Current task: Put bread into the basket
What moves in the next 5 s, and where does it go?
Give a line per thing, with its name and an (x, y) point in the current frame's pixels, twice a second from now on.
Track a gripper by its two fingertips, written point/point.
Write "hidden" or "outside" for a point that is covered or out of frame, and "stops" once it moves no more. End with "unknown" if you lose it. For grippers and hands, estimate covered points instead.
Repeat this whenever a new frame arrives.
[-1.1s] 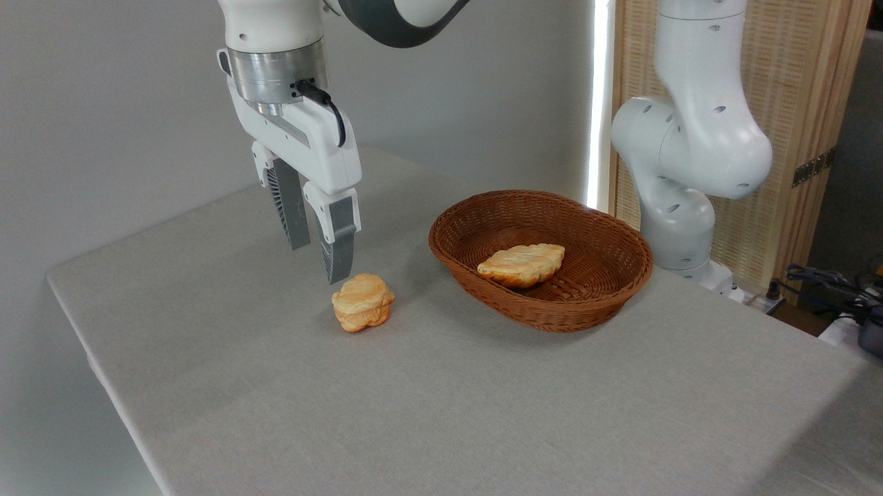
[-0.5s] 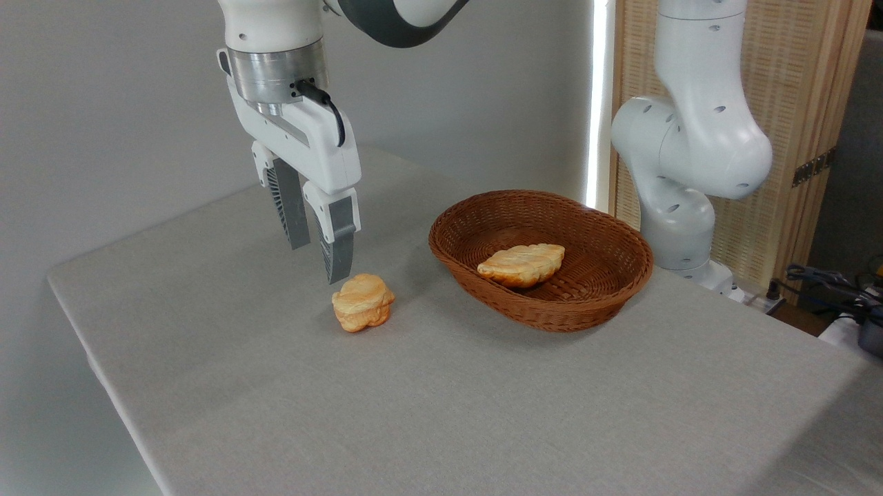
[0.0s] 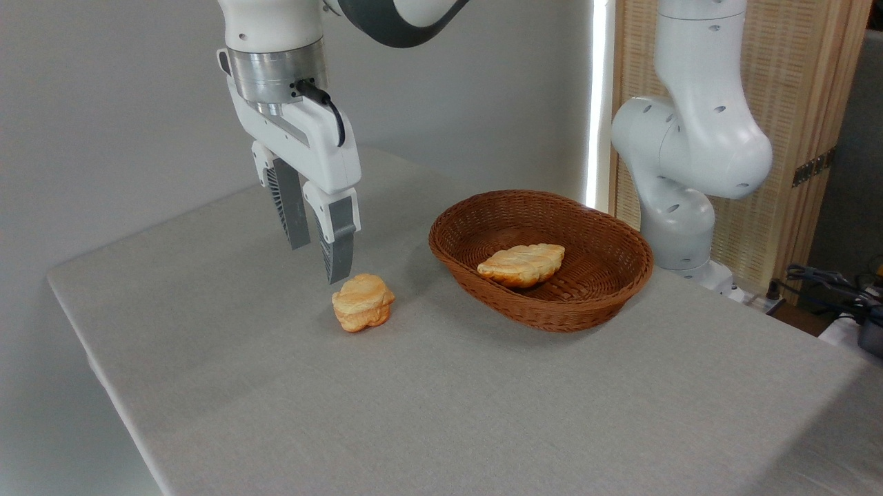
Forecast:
robot gripper: (338, 280)/(301, 247) (338, 280)/(301, 247) (338, 280)/(301, 247) (338, 280)/(301, 247) (338, 280)/(301, 247) (342, 279)/(304, 246) (358, 287)/(322, 253) (379, 300)/(349, 267) (374, 313)/(351, 281) (371, 316)/(353, 285) (373, 318)/(355, 288)

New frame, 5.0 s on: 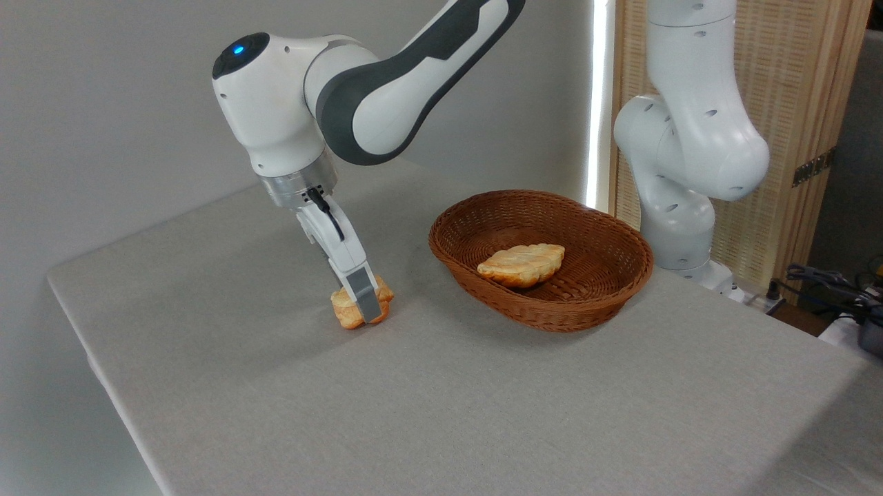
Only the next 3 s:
round golden bread roll: (362, 300) (363, 303) (353, 273) (408, 222) (484, 209) (491, 218) (497, 227)
robot gripper: (373, 318)/(355, 288) (367, 310)/(357, 295) (359, 278)/(348, 265) (417, 225)/(404, 215) (493, 212)/(479, 205) (471, 218)/(449, 204) (450, 224)/(420, 202)

